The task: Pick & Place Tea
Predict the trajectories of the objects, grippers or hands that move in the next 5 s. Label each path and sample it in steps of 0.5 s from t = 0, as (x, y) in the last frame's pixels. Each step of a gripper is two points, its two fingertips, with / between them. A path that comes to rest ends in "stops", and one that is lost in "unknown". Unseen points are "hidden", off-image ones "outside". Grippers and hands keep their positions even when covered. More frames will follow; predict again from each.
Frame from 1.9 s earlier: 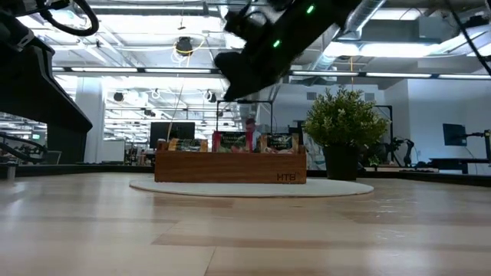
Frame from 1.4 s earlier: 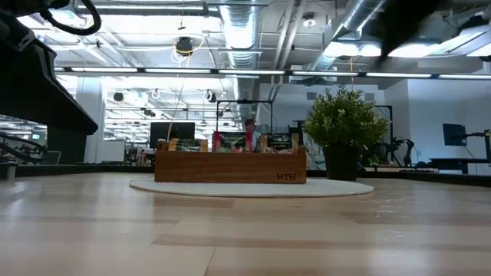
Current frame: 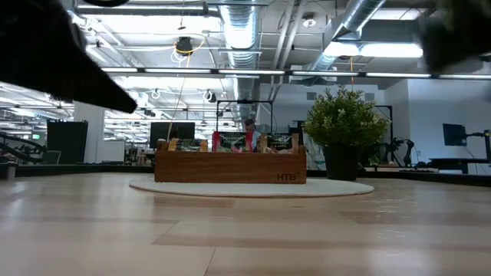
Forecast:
tan tea packet: hidden (448, 233) (449, 231) (440, 214) (417, 178) (293, 97) (283, 127) (280, 139) (278, 147) stops
robot's left gripper: (135, 107)/(135, 107) (227, 110)/(227, 110) (397, 192)/(397, 192) (389, 225)/(389, 225) (293, 186)/(293, 186) (130, 163)/(130, 163) (83, 152)/(83, 152) (86, 151)/(86, 151) stops
robot's right gripper: outside outside outside (487, 229)/outside (454, 185)/(454, 186) (307, 86)/(307, 86) (286, 118)/(286, 118) (286, 130)/(286, 130) (286, 140)/(281, 133) (272, 126)/(270, 123) (267, 122)/(267, 121)

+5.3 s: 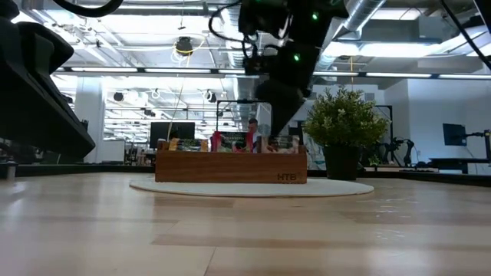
robot's left gripper: (87, 150)/(87, 150) (87, 150)/(87, 150) (87, 149)/(87, 149) (97, 42)/(97, 42) (179, 22)/(179, 22) (164, 36)/(164, 36) (128, 47)/(128, 47) (124, 64)/(124, 64) (124, 67)/(124, 67) (124, 68)/(124, 68) (125, 71)/(125, 71)
robot's right gripper: (275, 133)/(275, 133) (268, 123)/(268, 123) (270, 130)/(270, 130) (339, 71)/(339, 71) (411, 10)/(411, 10) (380, 34)/(380, 34) (416, 41)/(416, 41) (437, 39)/(437, 39) (391, 65)/(391, 65) (390, 76)/(390, 76) (384, 71)/(384, 71)

